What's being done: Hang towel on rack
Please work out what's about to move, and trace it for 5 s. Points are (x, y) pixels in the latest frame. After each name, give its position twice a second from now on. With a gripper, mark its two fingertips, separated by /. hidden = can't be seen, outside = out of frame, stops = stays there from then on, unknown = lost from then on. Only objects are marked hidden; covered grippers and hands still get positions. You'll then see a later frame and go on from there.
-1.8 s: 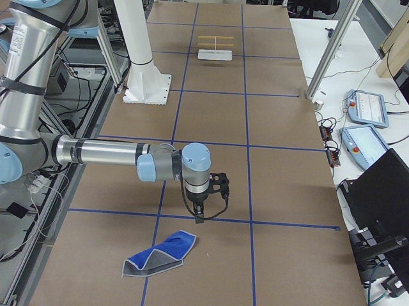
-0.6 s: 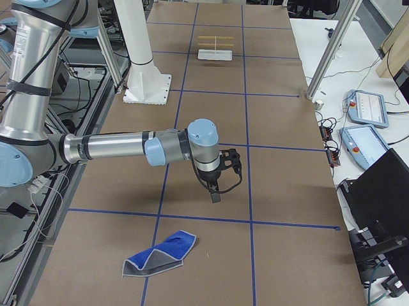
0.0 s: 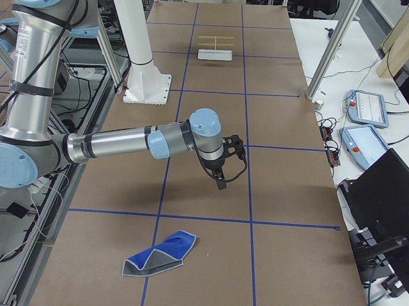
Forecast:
blue and grey towel: (160, 255) (160, 255) (160, 255) (160, 255) (160, 255) (160, 255) (164, 253) (172, 249) (186, 231) (207, 195) (228, 159)
robot's right gripper: (215, 168)/(222, 187) (205, 193)/(211, 213) (195, 214)/(201, 234) (178, 223)/(184, 243) (179, 221)/(186, 239) (180, 226)/(187, 244) (180, 236)/(183, 242) (186, 233)/(187, 233) (201, 220)/(201, 220) (217, 187)/(218, 187) (235, 139)/(236, 140)

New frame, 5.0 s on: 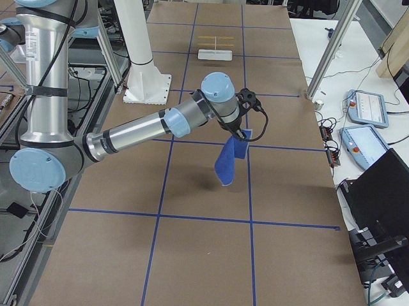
blue and grey towel: (230, 156) (228, 130) (226, 104) (223, 77) (222, 73) stops
robot's left gripper: outside outside (240, 5)/(243, 4) (240, 26)/(246, 24) (233, 43)/(241, 41) (228, 52)/(237, 50) (224, 59)/(233, 57) (225, 61)/(232, 59) (228, 61)/(228, 61) stops
robot's right gripper: (236, 135)/(237, 136) (241, 94)/(241, 95) (234, 70)/(235, 70) (226, 57)/(226, 57) (224, 54)/(224, 54) (225, 54)/(225, 54) (223, 54)/(223, 54) stops

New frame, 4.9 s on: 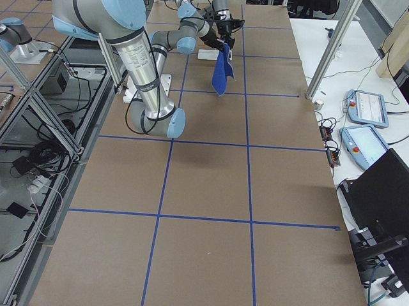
blue and grey towel: (222, 71) (222, 71) (227, 68) (230, 64) (227, 57) (225, 51) (224, 47) stops
robot's left gripper: (228, 60)/(229, 60) (229, 59)/(229, 59) (232, 57)/(232, 57) (237, 51)/(238, 51) (232, 45)/(232, 45) (229, 38)/(229, 38) (227, 33)/(227, 33) (226, 31)/(225, 31) (226, 32)/(226, 32) (229, 28)/(228, 30) (234, 19)/(232, 22)
robot's right gripper: (222, 51)/(223, 51) (223, 51)/(223, 51) (219, 51)/(226, 54) (227, 54)/(238, 61) (245, 72)/(255, 82) (258, 89)/(270, 99) (269, 110)/(282, 122) (271, 129)/(285, 143) (273, 151)/(287, 167) (267, 168)/(281, 185) (250, 199)/(261, 219)

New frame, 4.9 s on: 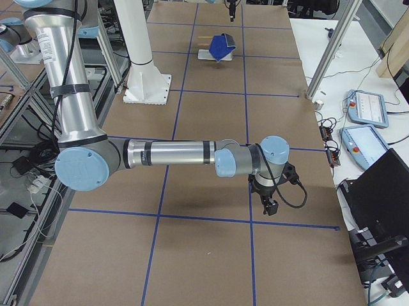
robot's left gripper: (233, 21)/(231, 24) (237, 3)/(234, 9) (233, 0)/(231, 7) (230, 2)/(228, 8) outside/(227, 3) outside/(225, 0) stops
robot's right gripper: (254, 192)/(266, 212) (238, 217)/(247, 238) (239, 212)/(247, 233) (239, 196)/(247, 217) (236, 194)/(244, 215) (236, 195)/(243, 216) (236, 194)/(243, 216) (235, 194)/(242, 215) (233, 193)/(241, 214) stops

